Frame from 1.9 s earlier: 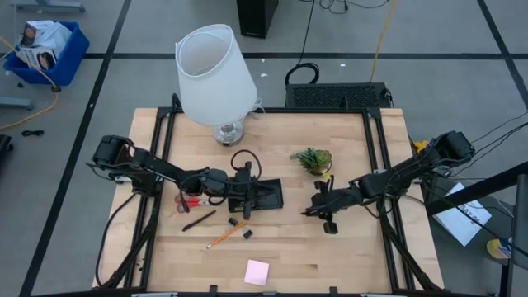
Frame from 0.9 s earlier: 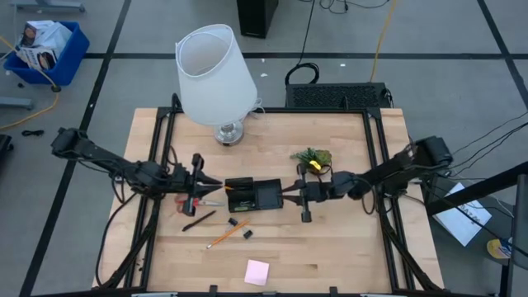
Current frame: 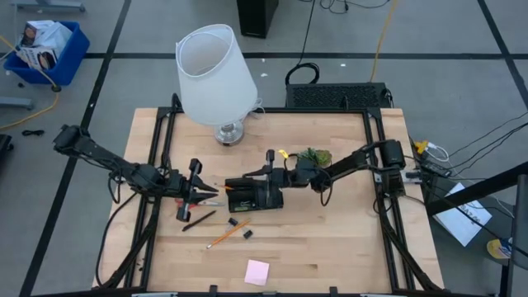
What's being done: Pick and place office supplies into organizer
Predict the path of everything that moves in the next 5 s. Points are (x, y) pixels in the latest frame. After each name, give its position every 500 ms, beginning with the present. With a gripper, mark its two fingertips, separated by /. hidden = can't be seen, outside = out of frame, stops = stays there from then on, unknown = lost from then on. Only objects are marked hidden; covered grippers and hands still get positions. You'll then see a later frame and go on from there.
robot's left gripper: (218, 191)/(218, 194) (219, 190)/(218, 194) (219, 191)/(219, 194) (221, 193)/(220, 196) (223, 193)/(222, 196) (224, 194)/(223, 197) (224, 197)/(223, 200) (224, 198)/(224, 201) (224, 201)/(223, 204) (220, 210)/(219, 214) (220, 210)/(219, 213)
robot's right gripper: (243, 177)/(243, 175) (243, 179)/(243, 175) (244, 185)/(243, 178) (250, 218)/(248, 212) (266, 239)/(265, 234) (275, 255)/(275, 252) (278, 254)/(280, 251) (274, 257)/(276, 254) (262, 267)/(266, 262) (263, 269)/(269, 264) (262, 272)/(267, 268)

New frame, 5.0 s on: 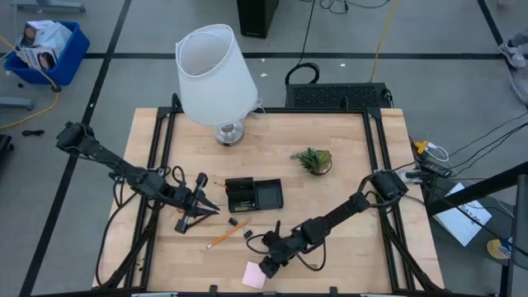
pink sticky note pad: (255, 276) (249, 280) (244, 283) stops
robot's left gripper: (220, 210)/(219, 213) (220, 211)/(219, 214) (220, 211)/(219, 214) (222, 210)/(220, 213) (223, 204)/(223, 207) (224, 204)/(223, 206) (223, 207)/(222, 209) (223, 220)/(222, 223) (227, 261)/(225, 264) (229, 289)/(228, 290) (240, 280)/(240, 280)
robot's right gripper: (262, 272)/(267, 268) (259, 278)/(261, 276) (252, 272)/(252, 272) (267, 234)/(267, 234) (304, 201)/(304, 201) (319, 188)/(319, 188) (324, 179)/(324, 179) (323, 164)/(323, 164) stops

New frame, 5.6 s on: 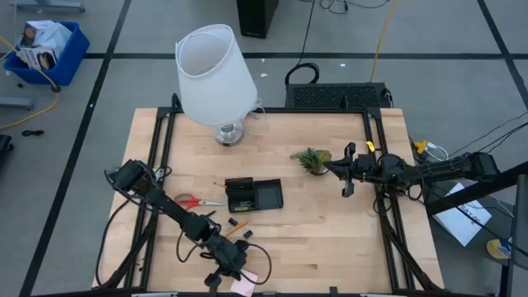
pink sticky note pad: (244, 283) (246, 283) (255, 274) (264, 259) (266, 250) stops
robot's left gripper: (239, 281)/(239, 281) (241, 278)/(241, 278) (250, 268)/(249, 268) (259, 251)/(259, 252) (264, 245)/(263, 247) (259, 247)/(256, 257) (258, 241)/(254, 250) (262, 242)/(258, 253) (269, 238)/(263, 259) stops

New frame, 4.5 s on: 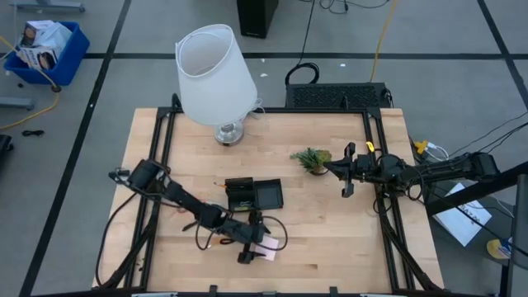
pink sticky note pad: (266, 247) (266, 247) (267, 252) (267, 256) (266, 243) (267, 225) (271, 200) (270, 193) (268, 194) stops
robot's left gripper: (270, 233)/(265, 255) (267, 235)/(262, 256) (266, 241)/(264, 248) (268, 247)/(268, 247) (269, 242)/(269, 242) (271, 216)/(271, 216) (272, 194)/(272, 194) (270, 189)/(270, 189) (270, 184)/(272, 190) (268, 207)/(268, 217) (244, 233)/(244, 244)

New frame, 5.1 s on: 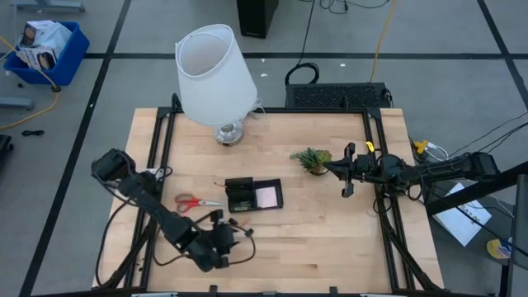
robot's left gripper: (238, 231)/(239, 241) (243, 216)/(245, 225) (245, 212)/(248, 220) (247, 215)/(250, 223) (248, 218)/(249, 221) (248, 219)/(249, 221) (249, 221)/(250, 222) (249, 216)/(249, 216) (251, 195)/(251, 196) (260, 176)/(261, 177) (259, 166)/(259, 167)

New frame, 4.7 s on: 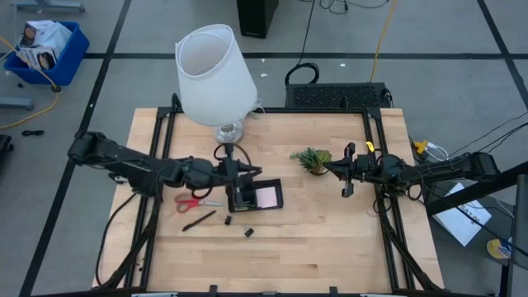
robot's left gripper: (262, 169)/(262, 171) (254, 165)/(255, 167) (249, 169)/(249, 173) (249, 174)/(249, 178) (245, 202)/(244, 206) (232, 233)/(227, 243) (231, 220)/(227, 236) (210, 199)/(217, 213) (205, 206)/(214, 216) (207, 210)/(216, 220) (211, 215)/(215, 221)

